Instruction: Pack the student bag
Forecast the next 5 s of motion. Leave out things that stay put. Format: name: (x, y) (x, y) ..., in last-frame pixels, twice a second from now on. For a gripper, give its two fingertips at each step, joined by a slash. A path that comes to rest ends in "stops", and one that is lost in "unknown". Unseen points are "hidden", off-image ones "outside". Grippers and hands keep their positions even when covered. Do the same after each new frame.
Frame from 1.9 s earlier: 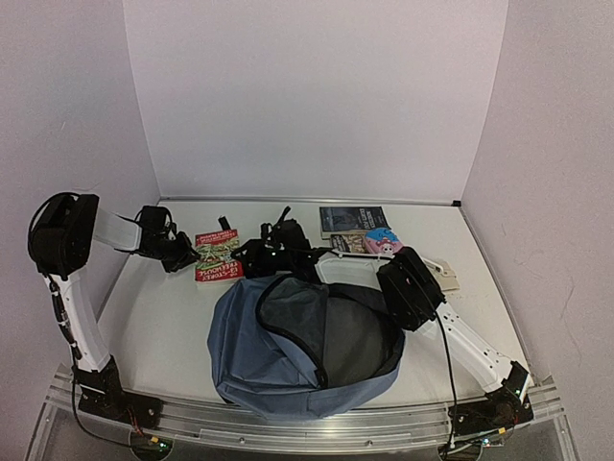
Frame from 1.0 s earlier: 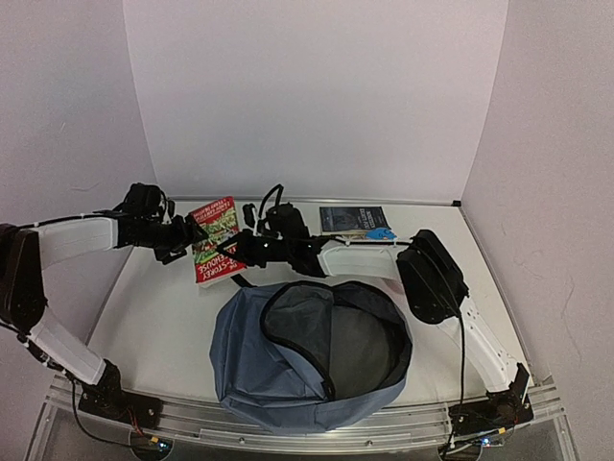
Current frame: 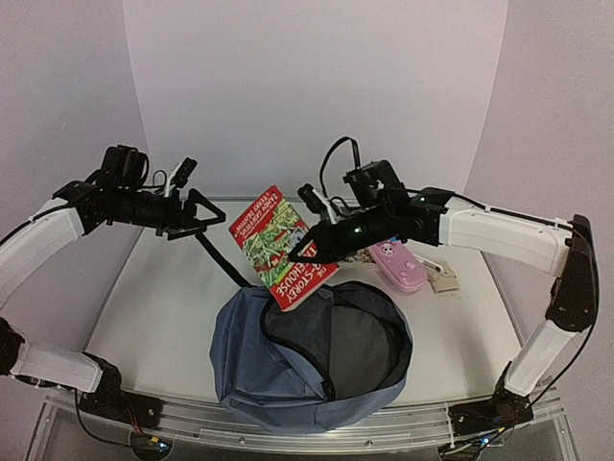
red paperback book: (282, 249) (280, 265) (278, 282) (275, 299) (281, 266) (288, 231) (299, 225) (332, 231) (371, 245) (380, 273) (374, 303)
blue backpack: (309, 353) (309, 353) (309, 353) (309, 353) (309, 353) (309, 353) (309, 353) (309, 353) (309, 353) (309, 352) (299, 344)
left gripper: (225, 217)/(207, 230) (237, 234)/(224, 243) (249, 250)/(241, 256) (261, 267)/(257, 270) (261, 239)/(257, 243) (260, 209)/(257, 214) (262, 209)/(257, 217) (268, 247)/(252, 266) (280, 308)/(261, 324) (284, 314)/(281, 318) (281, 292)/(279, 296)
right gripper: (288, 256)/(292, 260) (289, 269)/(293, 272) (290, 281)/(294, 283) (292, 293)/(296, 295) (308, 261)/(311, 264) (325, 226)/(328, 230) (331, 220)/(334, 223) (354, 226)/(357, 229) (388, 237)/(391, 241) (398, 264)/(401, 267) (393, 291)/(396, 294)

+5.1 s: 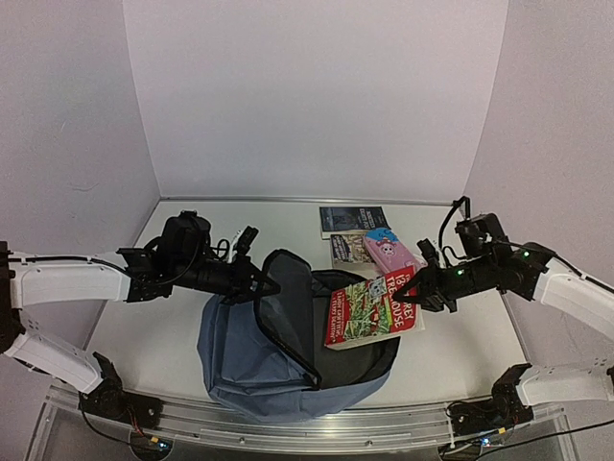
red paperback book: (372, 309) (359, 308) (335, 315) (319, 319) (302, 322) (286, 323) (281, 319) (275, 315) (272, 315) stops
blue backpack: (296, 342) (296, 338) (294, 337) (291, 337) (288, 335) (284, 331) (276, 322) (269, 313) (264, 315) (259, 320) (259, 321)
left gripper: (280, 287)/(278, 292) (287, 274)/(285, 278) (287, 271)/(285, 275) (286, 270)/(284, 274) (285, 267)/(283, 271) (279, 263)/(277, 268) (252, 269)/(250, 274) (226, 275)/(223, 279) (213, 279)/(202, 289) (203, 283)/(181, 302) (215, 247)/(191, 266)
right gripper: (392, 296)/(395, 299) (377, 295)/(380, 298) (350, 303)/(353, 306) (335, 308)/(338, 310) (316, 312)/(319, 315) (299, 311)/(302, 315) (300, 292)/(307, 300) (302, 273)/(313, 285) (336, 250)/(346, 264) (383, 224)/(390, 240) (381, 217)/(391, 231)

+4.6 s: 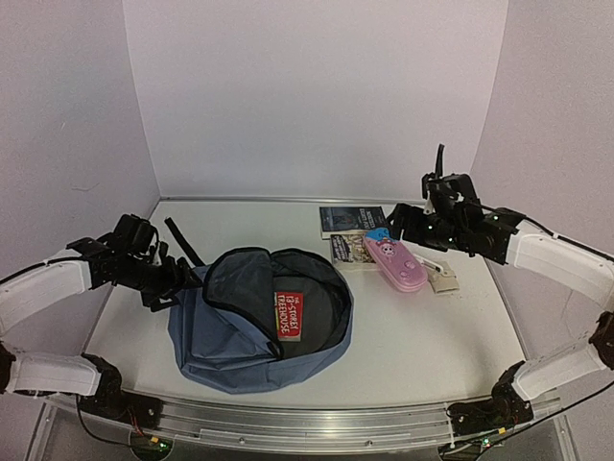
dark blue paperback book: (354, 221) (354, 221) (354, 221) (347, 221) (339, 220) (321, 220) (300, 221) stops
left gripper: (202, 283)/(179, 303) (217, 242)/(193, 260) (232, 200)/(206, 218) (246, 193)/(223, 210) (260, 195)/(240, 211) (264, 198)/(244, 212) (265, 201)/(245, 213) (274, 217)/(256, 227) (286, 234)/(270, 243) (283, 225)/(265, 237) (282, 218)/(263, 233)
right gripper: (386, 222)/(393, 238) (380, 216)/(391, 230) (375, 210)/(388, 222) (366, 213)/(380, 223) (356, 218)/(371, 227) (340, 218)/(355, 230) (322, 217)/(338, 232) (315, 218)/(332, 234) (310, 220)/(326, 236) (314, 208)/(333, 223) (320, 204)/(339, 218)

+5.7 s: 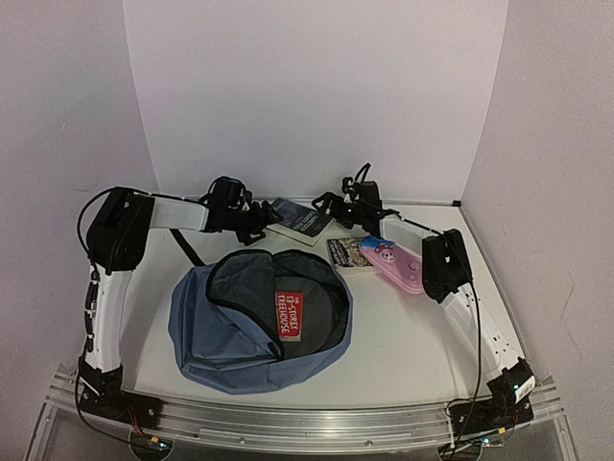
dark blue paperback book: (298, 221) (285, 223) (272, 225) (271, 225) (270, 226) (268, 222) (260, 199) (284, 195) (294, 192) (301, 187) (310, 184)
left gripper: (283, 219)/(266, 235) (266, 218)/(249, 233) (249, 216)/(233, 231) (258, 223)/(247, 235) (254, 230)/(250, 234) (252, 222)/(248, 227) (244, 196)/(240, 201) (266, 193)/(262, 198) (278, 193)/(274, 198) (287, 190)/(283, 195) (295, 196)/(290, 202)
right gripper: (312, 203)/(334, 219) (299, 213)/(319, 228) (286, 223)/(303, 236) (285, 219)/(300, 234) (284, 218)/(296, 234) (285, 224)/(297, 240) (306, 187)/(319, 208) (306, 197)/(321, 222) (304, 198)/(319, 226) (307, 191)/(318, 222) (316, 200)/(319, 210)

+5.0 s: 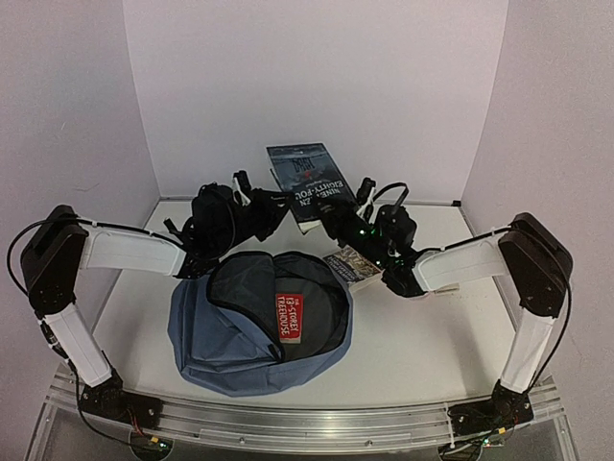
red paperback book: (269, 318) (269, 318) (269, 318) (269, 318) (267, 317) (265, 317) (251, 321) (238, 324) (225, 325) stops
blue backpack: (259, 323) (259, 323) (259, 323) (259, 323) (257, 320) (254, 317) (241, 321) (232, 323) (223, 325) stops
dark blue paperback book: (310, 184) (330, 180) (346, 185) (344, 239) (334, 263) (323, 287) (304, 302) (281, 305) (257, 305) (245, 308) (233, 311)
left gripper: (295, 196)/(290, 202) (301, 198)/(286, 220) (247, 226)/(226, 244) (218, 282)/(194, 304) (217, 275)/(204, 289) (217, 268)/(214, 273) (218, 272)/(215, 277) (222, 270)/(219, 275) (228, 267)/(226, 271) (227, 262)/(224, 267) (224, 257)/(221, 262)
right gripper: (316, 200)/(319, 210) (333, 198)/(337, 207) (359, 200)/(364, 207) (369, 239)/(373, 245) (357, 260)/(361, 266) (345, 281)/(349, 287) (326, 296)/(330, 301) (301, 299)/(305, 304) (274, 299)/(278, 304) (261, 302)/(265, 307) (250, 306)/(254, 311)

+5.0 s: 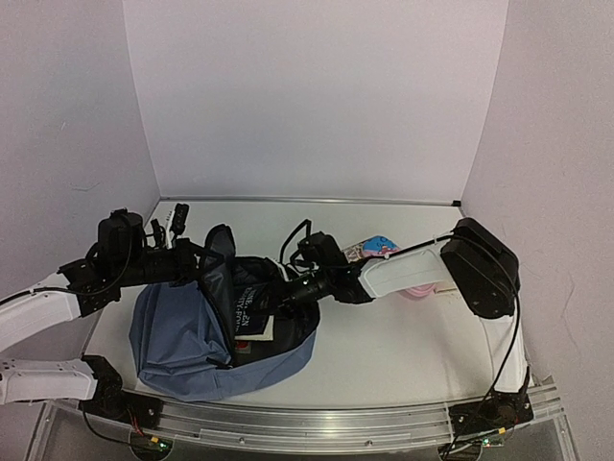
dark blue paperback book: (234, 311) (219, 311) (219, 312) (226, 312) stops
pink pencil case: (400, 267) (400, 267) (400, 267) (400, 267) (400, 267) (400, 267) (400, 267) (402, 268) (406, 273) (402, 284) (398, 287)
left gripper: (224, 257)/(221, 262) (226, 255)/(223, 260) (202, 269)/(199, 274) (183, 295)/(178, 302) (177, 306)/(162, 320) (170, 266)/(140, 290) (175, 234)/(142, 253) (189, 214)/(163, 229) (213, 216)/(188, 232) (269, 222)/(244, 242) (326, 230)/(302, 250)
right gripper: (251, 306)/(255, 311) (238, 308)/(243, 315) (238, 298)/(248, 309) (262, 265)/(276, 279) (305, 258)/(314, 275) (322, 277)/(330, 295) (329, 278)/(337, 295) (334, 274)/(341, 289) (339, 270)/(343, 280) (339, 259)/(342, 269) (333, 257)/(338, 264)

